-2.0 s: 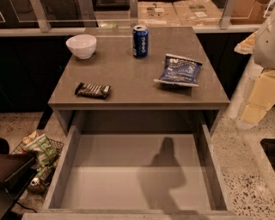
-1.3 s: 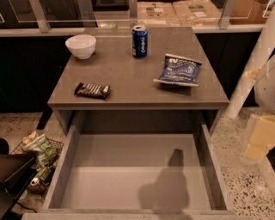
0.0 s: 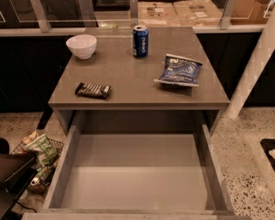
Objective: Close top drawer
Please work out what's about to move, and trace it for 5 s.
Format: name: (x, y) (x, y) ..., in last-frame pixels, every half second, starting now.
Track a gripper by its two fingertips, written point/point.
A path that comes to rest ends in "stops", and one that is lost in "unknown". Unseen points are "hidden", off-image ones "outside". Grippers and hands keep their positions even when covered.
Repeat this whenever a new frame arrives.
robot gripper with yellow fingers: (269, 153)/(273, 218) (267, 154)/(271, 218) (258, 162)/(263, 218) (245, 173)/(251, 218) (229, 180)/(236, 218) (214, 181)/(222, 218) (206, 187)/(214, 218) (204, 206)/(207, 218) (202, 210)/(205, 218) stops

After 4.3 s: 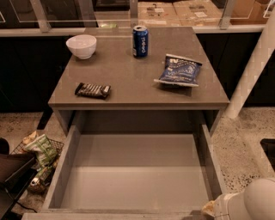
grey top drawer: (137, 168) (137, 167) (137, 166) (137, 165) (137, 165) (137, 164) (137, 162) (137, 161) (137, 159) stops
robot gripper with yellow fingers: (202, 210)/(205, 218) (201, 209)/(204, 218) (199, 206)/(202, 218) (197, 202)/(200, 218) (197, 201)/(199, 218) (195, 199)/(197, 216) (192, 194)/(195, 211) (191, 191)/(194, 208) (190, 188)/(192, 205) (188, 186)/(191, 201) (186, 183)/(189, 199)

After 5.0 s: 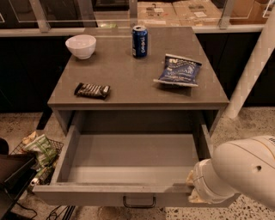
robot gripper with yellow fingers: (186, 183)/(189, 199) (186, 183)/(189, 199) (186, 183)/(189, 199) (185, 178)/(189, 203) (184, 169)/(193, 209) (183, 157)/(199, 217) (188, 154)/(204, 218) (197, 164)/(210, 218) (207, 192)/(214, 218) (210, 210)/(212, 218) (199, 207)/(202, 217)

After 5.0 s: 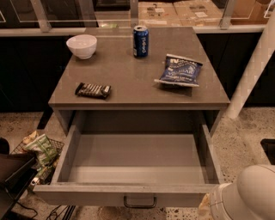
grey top drawer: (137, 157) (137, 154) (137, 151) (138, 147) (138, 142) (138, 139) (138, 137) (138, 133) stops
robot gripper with yellow fingers: (199, 207)/(202, 217) (193, 203)/(196, 212) (187, 199)/(191, 208) (183, 194)/(186, 203) (181, 186)/(184, 195) (176, 172)/(178, 180) (167, 156)/(170, 163) (163, 147)/(165, 152) (170, 145)/(172, 152) (180, 148)/(183, 156) (185, 148)/(187, 156)

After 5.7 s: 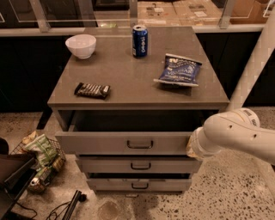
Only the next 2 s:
robot gripper with yellow fingers: (187, 147)/(189, 155) (184, 145)/(185, 152) (181, 144)/(183, 151) (179, 143)/(181, 150) (177, 142)/(179, 150)

